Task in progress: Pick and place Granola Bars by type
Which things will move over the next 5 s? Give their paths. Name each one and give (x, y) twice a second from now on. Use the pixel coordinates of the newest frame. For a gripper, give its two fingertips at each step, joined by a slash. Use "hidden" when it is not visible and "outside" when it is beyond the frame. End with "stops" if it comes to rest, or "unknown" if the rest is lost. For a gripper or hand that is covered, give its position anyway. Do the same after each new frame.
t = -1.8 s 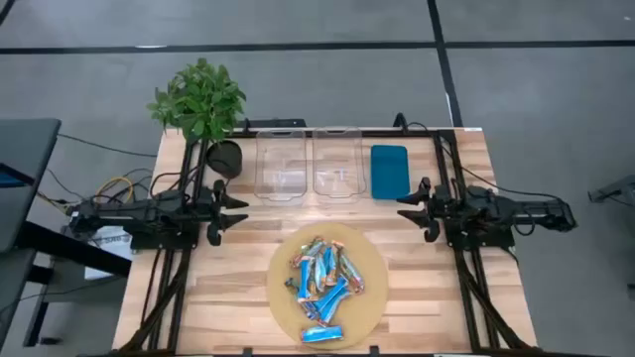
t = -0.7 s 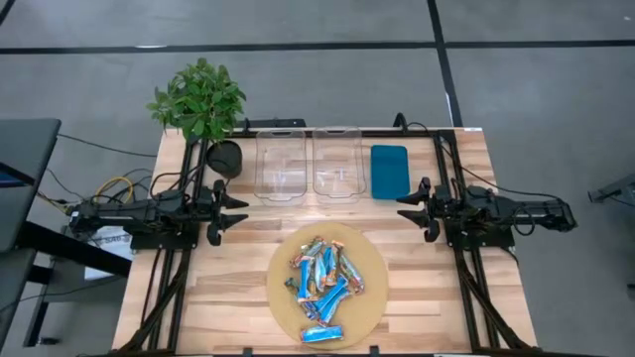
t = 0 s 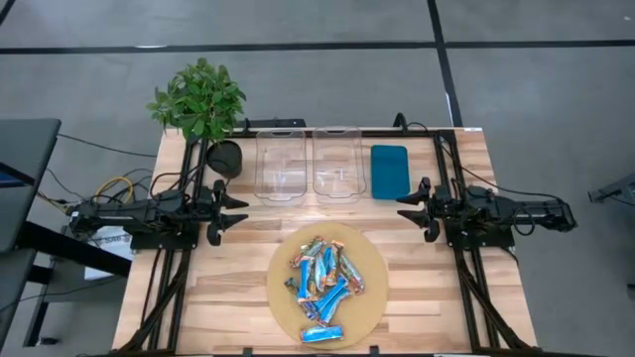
granola bar in blue and brown wrapper: (308, 252) (308, 252) (308, 252) (308, 252) (308, 252) (308, 252) (308, 253) (308, 227) (288, 184) (275, 170) (274, 173)
robot's left gripper: (250, 207)/(249, 217) (247, 204)/(243, 207) (237, 179)/(231, 181) (283, 204)/(286, 210) (294, 227)/(299, 236) (302, 243)/(306, 252) (308, 250)/(310, 256) (311, 238)/(312, 238) (283, 167)/(283, 167) (272, 166)/(276, 167) (306, 190)/(309, 196)
robot's right gripper: (397, 211)/(396, 201) (397, 211)/(396, 201) (399, 207)/(397, 197) (417, 197)/(410, 191) (390, 229)/(390, 219) (383, 242)/(383, 232) (382, 242)/(382, 232) (376, 238)/(375, 230) (369, 192)/(372, 185) (375, 168)/(379, 161) (371, 189)/(373, 181)

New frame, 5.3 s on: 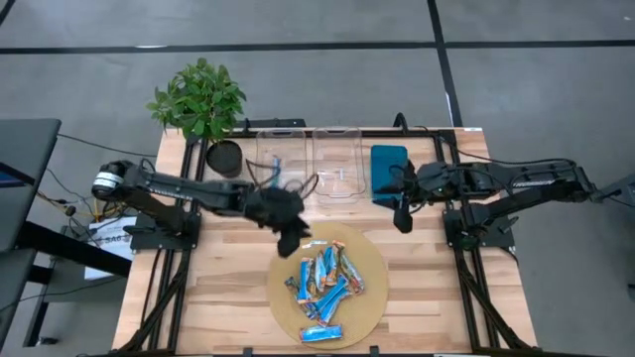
granola bar in blue wrapper: (321, 334) (321, 334) (321, 334) (323, 335) (324, 335) (324, 336) (323, 339) (323, 333) (323, 321) hidden hidden
granola bar in silver and red wrapper: (351, 273) (351, 273) (351, 273) (351, 273) (351, 273) (351, 273) (351, 277) (351, 271) (352, 261) stops
granola bar in blue and silver wrapper: (333, 305) (333, 305) (333, 305) (333, 305) (333, 304) (333, 304) (333, 307) (333, 301) (333, 292) stops
granola bar in brown wrapper: (334, 263) (334, 263) (334, 263) (334, 263) (334, 263) (334, 263) (334, 265) (335, 260) (336, 252) stops
round tan plate: (327, 286) (327, 286) (327, 286) (327, 286) (327, 286) (327, 286) (327, 288) (328, 284) (328, 273) stops
robot's left gripper: (310, 231)/(311, 238) (302, 301)/(300, 309) (316, 335)/(314, 346) (318, 330)/(318, 342) (318, 336)/(318, 347) (317, 337)/(317, 339) (317, 342)/(317, 345) (317, 331)/(318, 343) (316, 317)/(317, 326) (323, 314)/(324, 322) (320, 315)/(321, 323)
robot's right gripper: (373, 202)/(374, 194) (377, 219)/(378, 211) (386, 229)/(386, 221) (387, 228)/(387, 220) (386, 227)/(386, 218) stops

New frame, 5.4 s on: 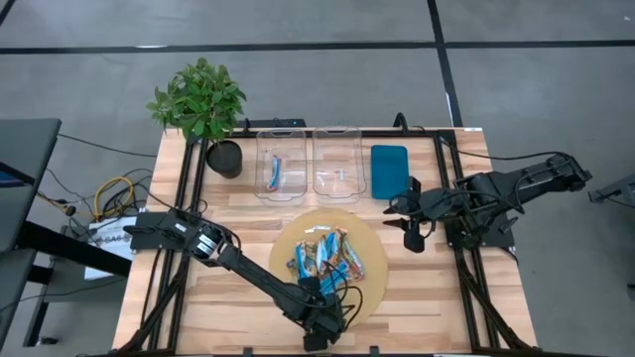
robot's left gripper: (317, 308)/(319, 321) (313, 309)/(314, 315) (319, 269)/(320, 272) (297, 185)/(297, 186) (277, 165)/(278, 166) (279, 164)/(284, 168) (310, 200)/(313, 205) (321, 219)/(321, 221) (286, 223)/(286, 224) (278, 231)/(278, 232) (277, 231)/(277, 232)
robot's right gripper: (383, 223)/(384, 214) (383, 223)/(383, 214) (375, 220)/(375, 211) (371, 193)/(373, 185) (370, 181)/(373, 173) (370, 183)/(373, 175) (374, 198)/(376, 190) (375, 236)/(378, 230) (358, 255)/(362, 250) (339, 264)/(344, 259) (311, 270)/(312, 265)

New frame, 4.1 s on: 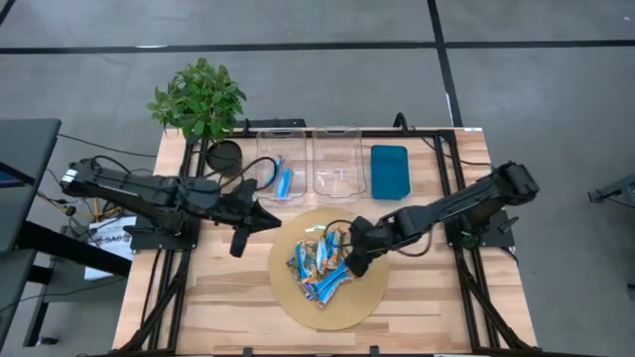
granola bar in silver and red wrapper: (351, 258) (351, 258) (351, 258) (351, 258) (351, 258) (350, 258) (349, 258) hidden (307, 167) (299, 171) (297, 176)
robot's left gripper: (282, 223)/(282, 224) (277, 231)/(277, 232) (277, 231)/(277, 232) (277, 230)/(277, 230) (275, 230)/(275, 231) (274, 231)/(274, 231) (276, 224)/(276, 224) (274, 202)/(274, 202) (267, 181)/(267, 182) (263, 178)/(263, 178) (269, 190)/(269, 190)
robot's right gripper: (353, 257)/(358, 252) (335, 269)/(339, 264) (308, 268)/(310, 263) (341, 245)/(346, 240) (346, 257)/(356, 246) (348, 259)/(356, 250) (349, 256)/(351, 254) (335, 229)/(336, 228) (305, 177)/(306, 176) (295, 161)/(298, 157) (317, 190)/(322, 178)

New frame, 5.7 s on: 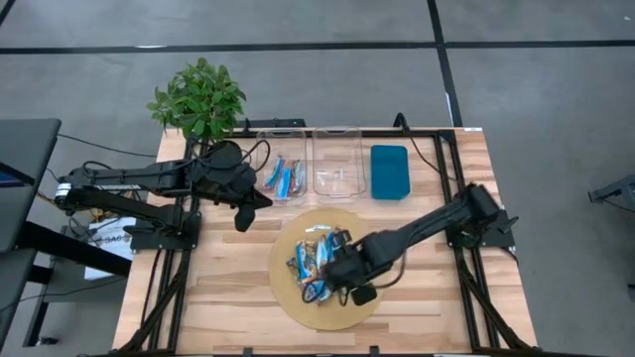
granola bar in blue and silver wrapper: (333, 284) hidden hidden hidden hidden (312, 255) (288, 168) (285, 137) (278, 165) (275, 177) (275, 178)
robot's left gripper: (273, 203)/(273, 204) (272, 204)/(273, 204) (272, 204)/(273, 204) (272, 203)/(273, 204) (273, 203)/(273, 204) (273, 202)/(273, 202) (272, 190)/(272, 191) (271, 185)/(272, 186) (271, 185)/(272, 185) (273, 192)/(273, 193) (273, 193)/(273, 194)
robot's right gripper: (345, 276)/(339, 264) (338, 296)/(333, 285) (331, 296)/(326, 286) (332, 299)/(328, 291) (329, 294)/(328, 292) (315, 273)/(315, 273) (294, 182)/(294, 182) (283, 136)/(283, 136) (280, 139)/(285, 131) (302, 169)/(306, 156) (343, 214)/(352, 206)

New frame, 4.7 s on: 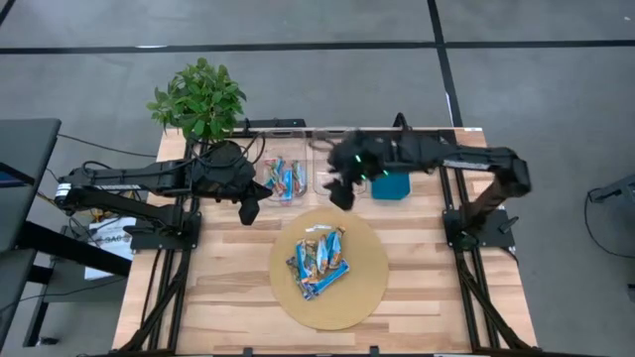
granola bar in brown wrapper: (336, 248) (336, 248) (336, 248) (336, 248) (334, 246) hidden hidden (345, 169) stops
robot's left gripper: (273, 193)/(273, 193) (273, 196)/(273, 197) (271, 216)/(270, 217) (270, 216)/(270, 217) (270, 216)/(270, 217) (273, 209)/(273, 210) (273, 205)/(273, 205) (273, 204)/(273, 205) (269, 226)/(269, 227) (266, 234)/(266, 235) (265, 234)/(265, 235)
robot's right gripper: (323, 187)/(328, 173) (342, 228)/(352, 222) (335, 249)/(346, 245) (332, 250)/(339, 248) (334, 245)/(335, 244) (331, 176)/(332, 176) (342, 164)/(348, 161) (330, 216)/(341, 209) (328, 267)/(337, 260) (320, 261)/(328, 255) (317, 261)/(326, 256)

